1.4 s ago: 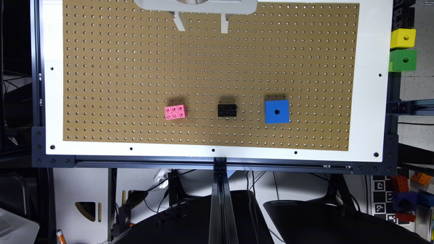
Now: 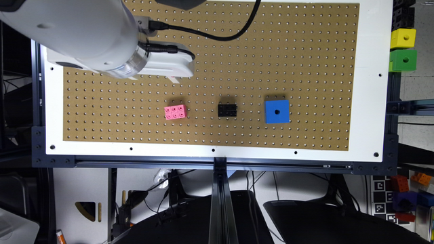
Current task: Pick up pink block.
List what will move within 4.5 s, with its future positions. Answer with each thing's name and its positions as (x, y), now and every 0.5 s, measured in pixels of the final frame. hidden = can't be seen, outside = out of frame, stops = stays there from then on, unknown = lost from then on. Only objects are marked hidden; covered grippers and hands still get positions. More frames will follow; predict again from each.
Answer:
gripper: (153, 76) (152, 95) (158, 98) (165, 102) (170, 108) (174, 110) (176, 115) (175, 115) (173, 115) (167, 114)

